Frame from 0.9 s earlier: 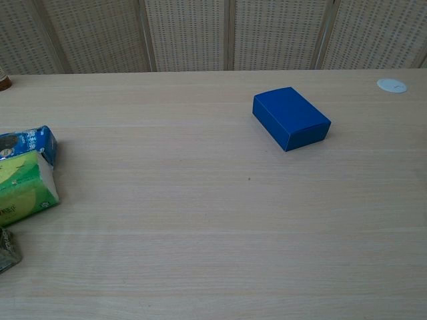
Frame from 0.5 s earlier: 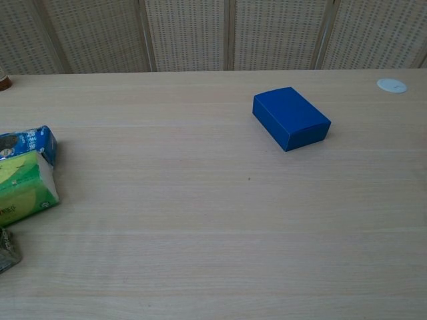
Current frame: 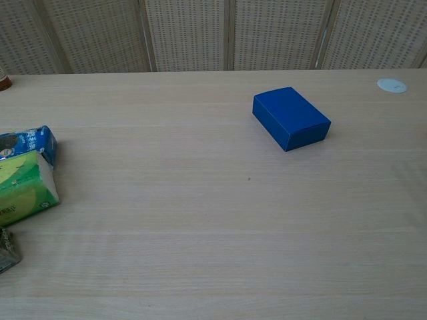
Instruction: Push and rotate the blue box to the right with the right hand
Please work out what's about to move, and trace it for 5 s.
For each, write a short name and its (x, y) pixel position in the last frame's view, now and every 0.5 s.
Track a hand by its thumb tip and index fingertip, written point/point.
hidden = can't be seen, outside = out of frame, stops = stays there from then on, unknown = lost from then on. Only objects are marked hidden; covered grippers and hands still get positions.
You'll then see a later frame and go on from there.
blue box: (292, 119) (292, 119) (292, 119) (292, 119) (312, 118) (338, 119) (338, 119) (338, 119) (347, 123) stops
right robot hand: outside (370, 87)/(362, 30) (288, 92)/(279, 65) (266, 127)/(256, 102) (290, 133)/(280, 112) (322, 111)/(319, 95) (295, 107)/(301, 94) (275, 116)/(285, 103) (300, 112)/(314, 100) (319, 122)/(316, 95) (343, 127)/(305, 93)

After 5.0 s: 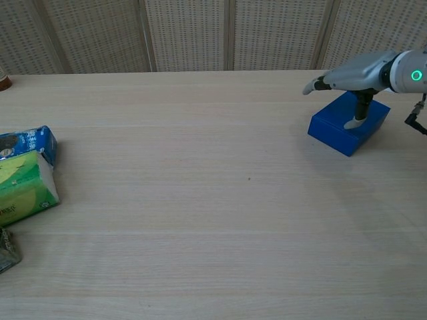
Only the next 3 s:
blue box: (349, 123) (349, 123) (349, 123) (343, 117) (343, 114) (352, 104) (357, 88)
right robot hand: (345, 127)/(304, 93) (361, 119)/(315, 89) (373, 129)/(326, 99) (363, 136)/(315, 104) (350, 135)/(307, 106) (346, 122)/(314, 98) (349, 102)/(320, 77)

